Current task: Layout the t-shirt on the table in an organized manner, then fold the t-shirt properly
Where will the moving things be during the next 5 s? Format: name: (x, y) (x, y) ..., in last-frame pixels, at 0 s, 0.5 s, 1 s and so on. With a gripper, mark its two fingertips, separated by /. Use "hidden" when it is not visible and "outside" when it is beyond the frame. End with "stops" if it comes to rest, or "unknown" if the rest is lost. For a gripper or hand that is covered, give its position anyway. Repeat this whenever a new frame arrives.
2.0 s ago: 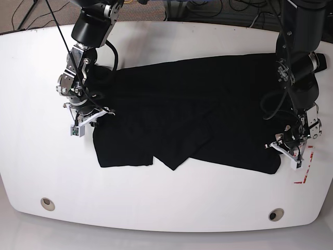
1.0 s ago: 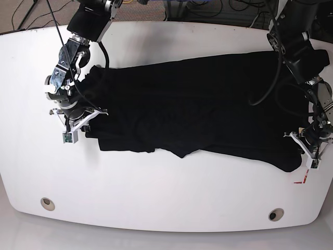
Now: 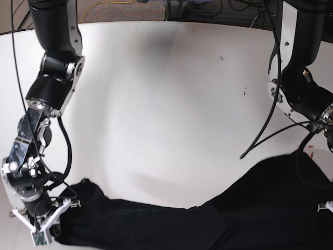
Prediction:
black t-shirt: (209, 220) (196, 238) (191, 231) (197, 224) (197, 210) (193, 193) (193, 203) (191, 230) (189, 237) (189, 196) (186, 153)
robot's left gripper: outside outside outside outside outside outside outside outside outside outside (326, 130)/(325, 130)
robot's right gripper: (57, 231)/(55, 231) outside outside outside (31, 245)/(29, 245) (41, 218)/(40, 219) outside outside outside (38, 204)/(37, 205) (65, 133)/(64, 134)

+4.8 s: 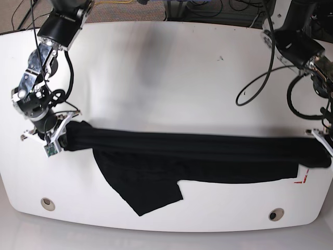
black t-shirt: (185, 161) (187, 140) (189, 119) (190, 114) (191, 109) (191, 105) (191, 102) stops
robot's left gripper: (331, 159)/(330, 159) (322, 107)/(321, 107) (318, 90)/(318, 90) (317, 75)/(316, 75) (315, 63)/(314, 62) (317, 58)/(314, 57) (328, 60)/(309, 56) outside/(315, 67) outside/(318, 66) outside/(322, 73) (328, 76)/(309, 73)
robot's right gripper: (61, 149)/(60, 150) (69, 121)/(67, 121) (73, 104)/(71, 104) (82, 86)/(81, 86) (83, 75)/(82, 75) (89, 68)/(76, 71) (82, 69)/(65, 73) (82, 70)/(65, 74) (80, 66)/(63, 69) (83, 62)/(66, 65) (85, 86)/(68, 89)

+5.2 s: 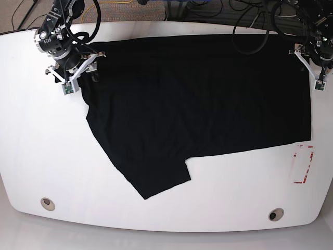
black t-shirt: (190, 102) (190, 102) (187, 107) (181, 108) (179, 104) (182, 101) stops
robot's left gripper: (322, 76)/(302, 72) (313, 76)/(295, 73) (300, 79)/(289, 76) (293, 89)/(282, 86) (294, 79)/(283, 74) (299, 75)/(287, 72) (307, 89)/(295, 85) (314, 111)/(302, 107) (320, 132)/(300, 128) (324, 154)/(304, 152) (321, 154)/(303, 153)
robot's right gripper: (97, 83)/(80, 87) (103, 73)/(101, 74) (101, 78)/(99, 78) (87, 69)/(86, 70) (87, 69)/(86, 69) (87, 68)/(85, 68) (83, 68)/(81, 69) (79, 89)/(77, 90) (74, 129)/(61, 130) (86, 160)/(74, 160) (95, 158)/(85, 156)

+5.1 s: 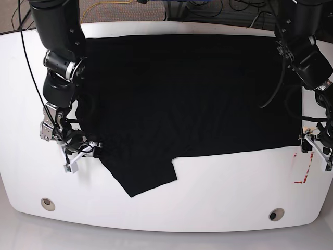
black t-shirt: (182, 101) (182, 101) (182, 101) (182, 101) (182, 101) (182, 101) (181, 101) (180, 101) (178, 103) (177, 102) (177, 95)
robot's left gripper: (323, 154)/(305, 153) (325, 149)/(307, 148) (327, 150)/(309, 149) (307, 144)/(291, 145) (307, 140)/(291, 142) (307, 141)/(291, 143) (301, 142)/(285, 144) (292, 142)/(292, 142) (286, 149)/(286, 149) (293, 151)/(292, 151) (300, 142)/(299, 142)
robot's right gripper: (99, 158)/(88, 156) (115, 158)/(104, 157) (114, 157)/(109, 156) (112, 155)/(111, 155) (112, 154)/(111, 154) (112, 154)/(112, 154) (111, 154)/(110, 153) (109, 154)/(108, 154) (99, 161)/(98, 161) (83, 159)/(82, 159) (73, 141)/(72, 141)

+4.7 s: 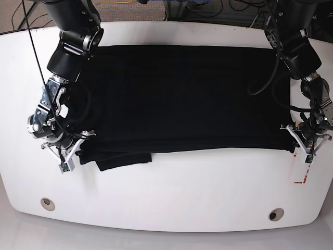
black t-shirt: (177, 101) (177, 91) (175, 81) (175, 78) (174, 75) stops
robot's left gripper: (296, 147)/(295, 147) (303, 134)/(302, 134) (302, 103)/(302, 102) (301, 87)/(300, 87) (312, 88)/(294, 81) (314, 95)/(297, 88) (315, 94)/(298, 87) (315, 94)/(297, 87) (315, 98)/(298, 91) stops
robot's right gripper: (80, 154)/(79, 154) (72, 134)/(71, 134) (77, 114)/(76, 115) (81, 102)/(74, 104) (87, 106)/(58, 115) (104, 119)/(78, 125) (123, 125)/(100, 128) (122, 128)/(102, 131) (122, 128)/(108, 129) (115, 126)/(114, 126) (108, 123)/(107, 123)

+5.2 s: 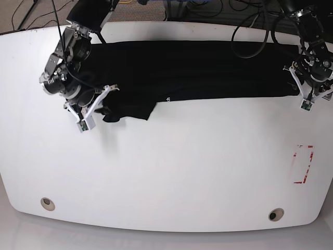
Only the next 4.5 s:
robot's left gripper: (312, 99)/(295, 91) (309, 99)/(292, 91) (309, 98)/(292, 90) (306, 96)/(289, 88) stops
robot's right gripper: (110, 113)/(110, 113) (119, 88)/(119, 88) (125, 73)/(124, 73) (128, 60)/(114, 73) (134, 70)/(120, 82) (136, 72)/(120, 82) (143, 77)/(127, 87) (159, 73)/(144, 84) (170, 61)/(155, 77) (136, 85)/(119, 97)

